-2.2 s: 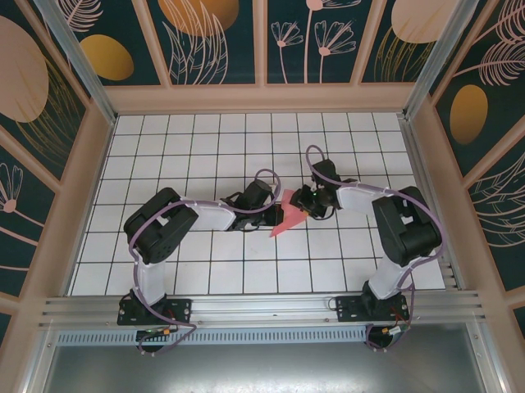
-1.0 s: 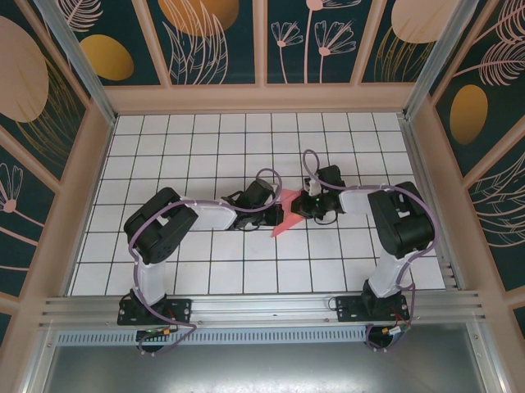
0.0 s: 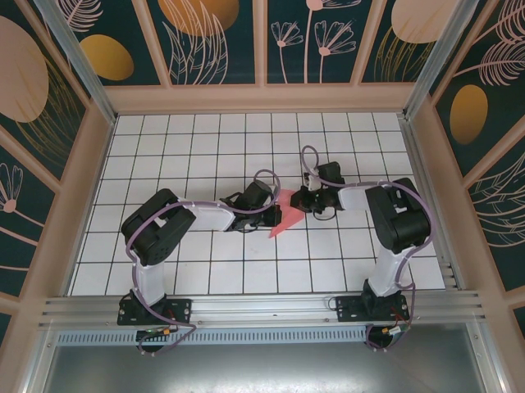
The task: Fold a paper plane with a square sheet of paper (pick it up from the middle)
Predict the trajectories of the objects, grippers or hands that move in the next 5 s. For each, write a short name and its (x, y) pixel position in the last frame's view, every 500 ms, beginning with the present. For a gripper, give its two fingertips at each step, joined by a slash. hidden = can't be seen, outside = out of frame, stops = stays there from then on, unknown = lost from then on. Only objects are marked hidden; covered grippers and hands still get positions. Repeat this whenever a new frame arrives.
robot's left gripper: (278, 218)/(278, 218) (277, 218)/(278, 218) (276, 218)/(276, 219) (273, 214)/(275, 214) (277, 217)/(280, 217) (273, 228)/(276, 228) (272, 228)/(275, 227) (271, 233)/(274, 232) (267, 235)/(271, 234) (267, 233)/(271, 233) (278, 219)/(280, 219)
robot's right gripper: (290, 204)/(291, 204) (310, 181)/(311, 181) (288, 201)/(289, 202) (286, 208)/(286, 208) stops

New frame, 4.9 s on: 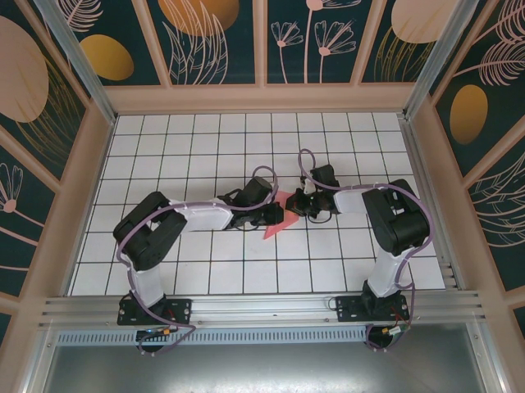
robot's left gripper: (280, 217)/(282, 217) (276, 223)/(276, 223) (269, 233)/(269, 233) (269, 227)/(269, 227) (276, 225)/(276, 225) (270, 234)/(270, 234) (263, 237)/(263, 237) (271, 230)/(271, 230) stops
robot's right gripper: (286, 209)/(286, 209) (286, 209)/(286, 209) (286, 209)/(286, 209) (286, 209)/(286, 209) (286, 209)/(286, 209) (285, 209)/(286, 209) (285, 209)/(286, 209) (285, 209)/(286, 209) (286, 208)/(286, 208) (278, 214)/(278, 214) (273, 222)/(274, 222)

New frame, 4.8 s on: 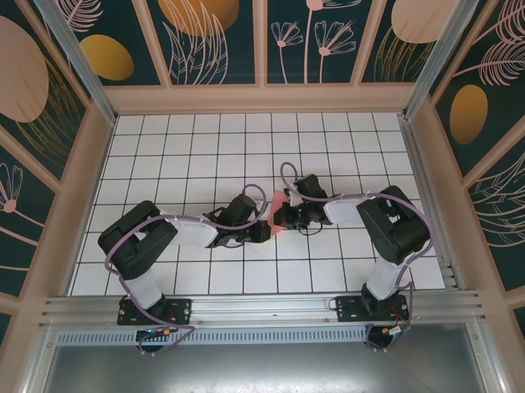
robot's left gripper: (269, 234)/(270, 234) (272, 228)/(272, 228) (268, 231)/(269, 231) (265, 227)/(272, 227) (238, 193)/(263, 188) (245, 200)/(265, 194) (269, 207)/(273, 205) (268, 217)/(268, 216) stops
robot's right gripper: (274, 223)/(274, 223) (273, 222)/(274, 222) (281, 213)/(281, 213) (301, 187)/(306, 190) (285, 202)/(294, 209) (278, 206)/(286, 212) (276, 203)/(284, 209) (279, 201)/(287, 207) stops

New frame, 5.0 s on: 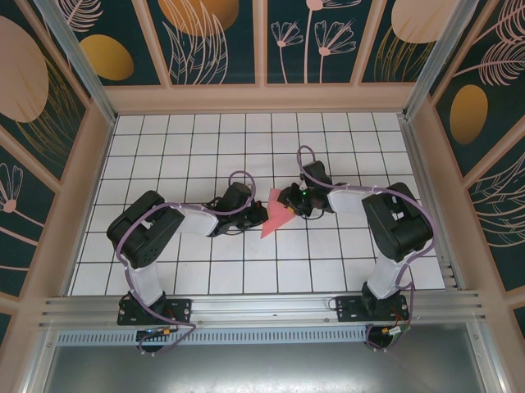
pink folded paper: (278, 210) (278, 210) (277, 210) (277, 209) (277, 203) (274, 185) (272, 183) (270, 182) (267, 182) (243, 173) (225, 178)
robot's left gripper: (266, 216)/(267, 216) (266, 216)/(267, 216) (266, 216)/(267, 216) (265, 217)/(265, 217) (246, 202)/(262, 194) (257, 199)/(267, 189) (262, 196)/(268, 185) (259, 201)/(265, 188) (263, 188)/(263, 187) (240, 181)/(241, 181) (223, 193)/(226, 193)
robot's right gripper: (280, 201)/(286, 206) (287, 192)/(293, 196) (283, 195)/(288, 198) (278, 202)/(282, 204) (280, 189)/(280, 189) (276, 176)/(276, 176) (274, 174)/(274, 175) (273, 174)/(273, 174) (273, 176)/(273, 177) (289, 174)/(297, 183) (302, 179)/(316, 189)

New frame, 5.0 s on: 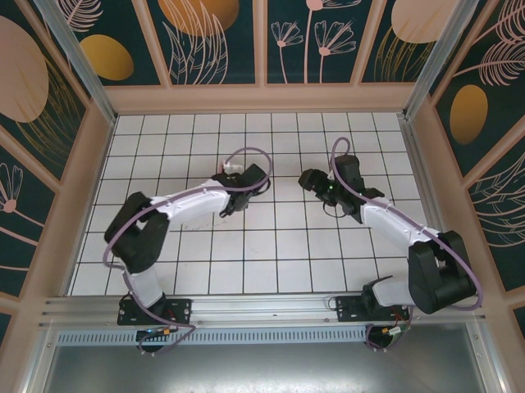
pink folded paper: (225, 178) (228, 188) (232, 198) (241, 205) (265, 203) (265, 205) (258, 206) stops
robot's left gripper: (223, 194)/(227, 194) (223, 185)/(250, 180) (179, 198)/(202, 183) (179, 200)/(201, 183) (189, 199)/(210, 184) (199, 200)/(219, 186) (202, 201)/(222, 187) (216, 208)/(231, 195) (234, 218)/(245, 207) (240, 219)/(248, 211) (243, 218)/(251, 210)
robot's right gripper: (302, 180)/(316, 189) (294, 190)/(306, 197) (232, 206)/(238, 207) (233, 219)/(238, 218) (263, 217)/(273, 214) (256, 205)/(265, 206) (251, 213)/(258, 212) (264, 205)/(271, 205) (268, 213)/(272, 214) stops

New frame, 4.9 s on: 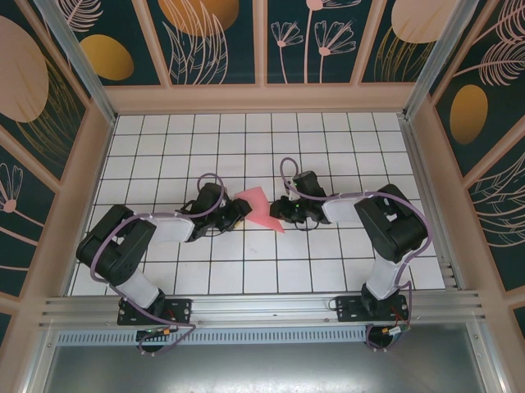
pink folded paper: (257, 207) (258, 207) (258, 207) (258, 206) (258, 206) (257, 207) (255, 207) (253, 208) (246, 212) stops
robot's left gripper: (243, 218)/(250, 210) (250, 217)/(255, 212) (254, 214)/(254, 214) (255, 211)/(256, 210) (256, 210)/(256, 210) (256, 209)/(256, 209) (239, 197)/(244, 190) (234, 206)/(239, 201) (242, 208)/(245, 205) (244, 212)/(246, 210) (244, 214)/(246, 212)
robot's right gripper: (270, 213)/(274, 214) (270, 213)/(274, 214) (269, 206)/(282, 206) (264, 225)/(278, 214) (263, 224)/(272, 214) (264, 217)/(267, 213) (263, 217)/(263, 217) (259, 213)/(259, 213) (254, 221)/(254, 221) (250, 222)/(250, 222) (250, 220)/(250, 220)

